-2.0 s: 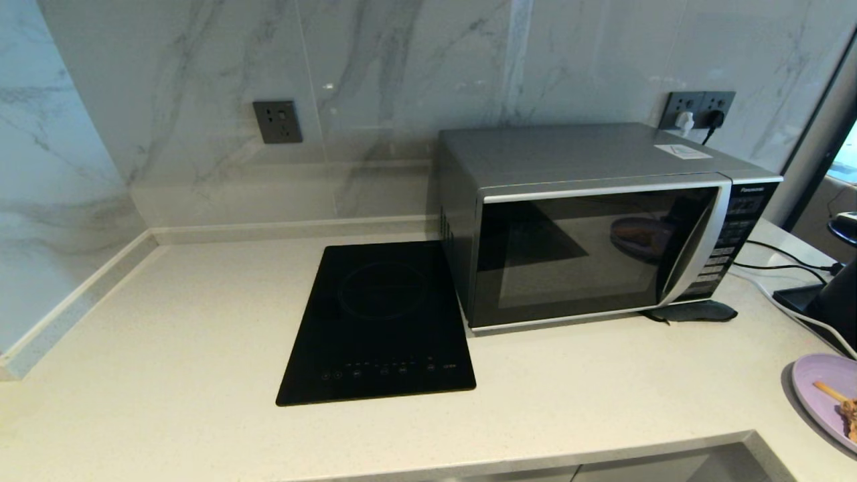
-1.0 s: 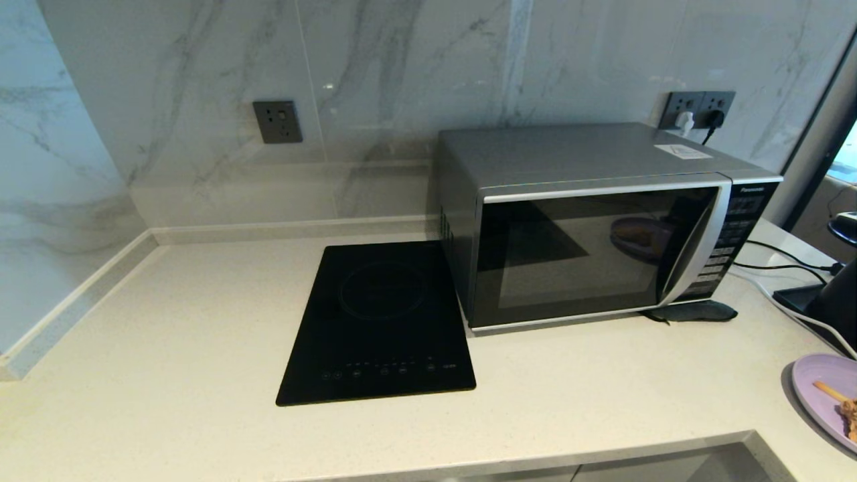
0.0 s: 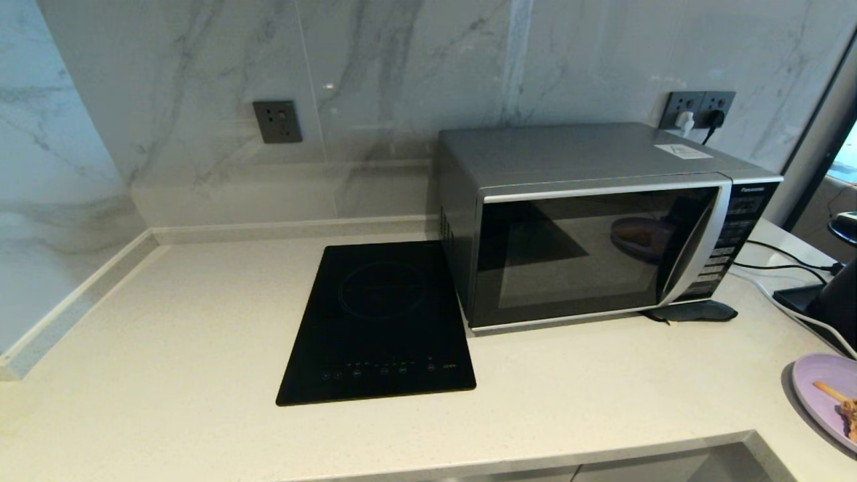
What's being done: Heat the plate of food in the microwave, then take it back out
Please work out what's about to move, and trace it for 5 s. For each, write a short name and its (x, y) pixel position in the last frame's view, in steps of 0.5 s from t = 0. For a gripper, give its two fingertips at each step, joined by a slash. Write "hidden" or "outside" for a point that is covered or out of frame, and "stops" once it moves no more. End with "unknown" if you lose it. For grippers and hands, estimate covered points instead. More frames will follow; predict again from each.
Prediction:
robot's right gripper: outside outside (776, 265)/outside (713, 249)/(796, 257) (678, 239)/(753, 245) (668, 235)/(740, 242) (686, 238)/(757, 246) (692, 240)/(751, 246) (695, 243)/(707, 244) (688, 253)/(701, 254) (688, 265)/(702, 266)

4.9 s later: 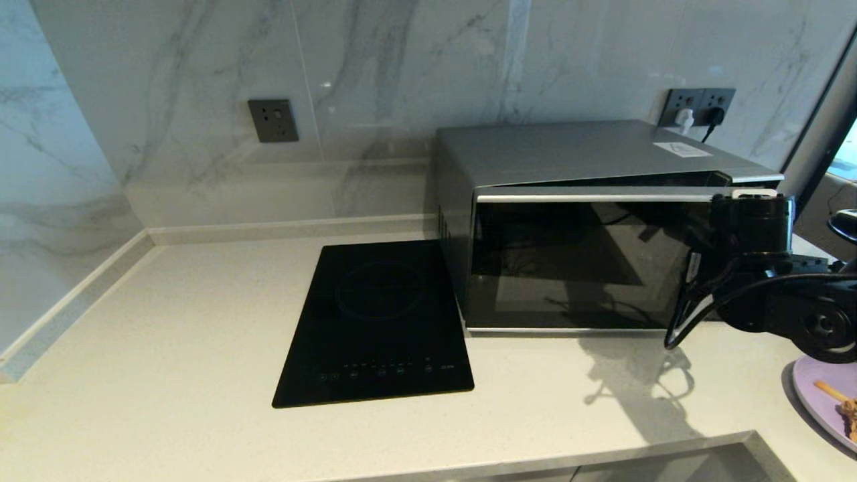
silver-framed glass microwave door: (599, 260) (602, 262) (603, 262) (603, 262) (603, 262) (603, 262) (603, 263) (607, 266) (611, 268) (620, 278) (633, 293)
robot's right gripper: (686, 261)/(700, 262) (677, 271)/(724, 274) (668, 259)/(742, 263) (695, 197)/(794, 199) (733, 159)/(784, 161) (710, 166)/(713, 166) (702, 175)/(704, 175) (692, 186)/(694, 186) (692, 195)/(694, 196) (709, 209)/(711, 210) (726, 232)/(728, 233)

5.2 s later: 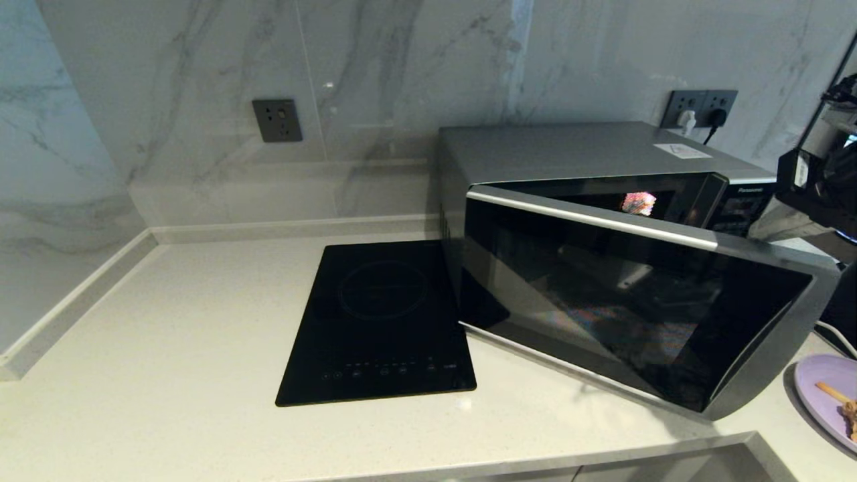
silver-framed glass microwave door: (639, 299) (640, 324) (606, 357) (530, 368) (521, 369) (519, 369) (505, 370) stops
robot's right gripper: (734, 243)/(736, 244) (745, 286)/(748, 287) (744, 355)/(747, 356) (722, 388)/(724, 388) (618, 403)/(620, 403) (585, 420)/(588, 420) (617, 362)/(620, 363) (765, 293)/(767, 294) outside outside outside

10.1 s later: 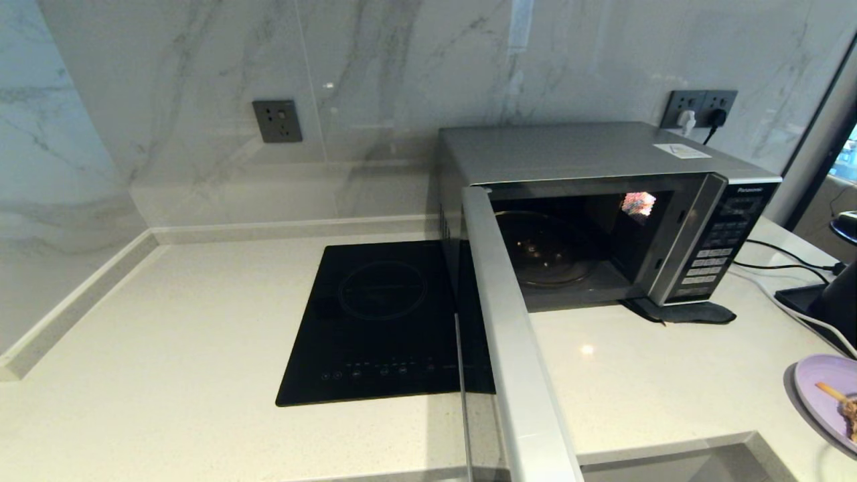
purple plate with chicken and fries: (854, 407) (854, 407) (854, 407) (855, 406) (856, 406) (856, 402) (852, 390) (848, 378) (836, 365) (817, 353) (762, 338)
robot's right gripper: outside outside outside outside outside outside outside outside outside outside (837, 389)/(838, 391)

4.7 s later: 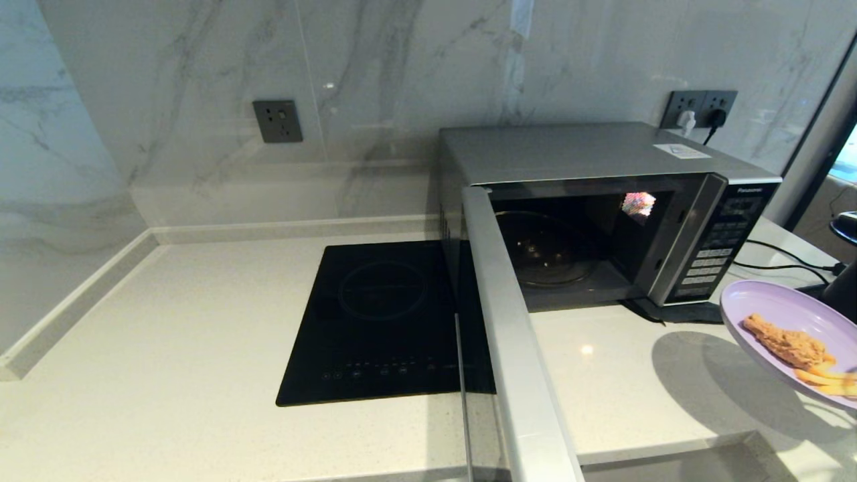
purple plate with chicken and fries: (807, 347) (722, 330) (643, 311) (606, 273) (581, 264) (562, 261) (553, 260) stops
robot's right gripper: outside (798, 386)/(799, 388) (697, 339)/(698, 341) (652, 302)/(653, 303) (613, 289)/(615, 290) (591, 284)/(592, 285) (581, 285)/(581, 286) (568, 276)/(580, 289) (565, 260)/(591, 290) (591, 250)/(628, 291) (645, 253)/(672, 278)

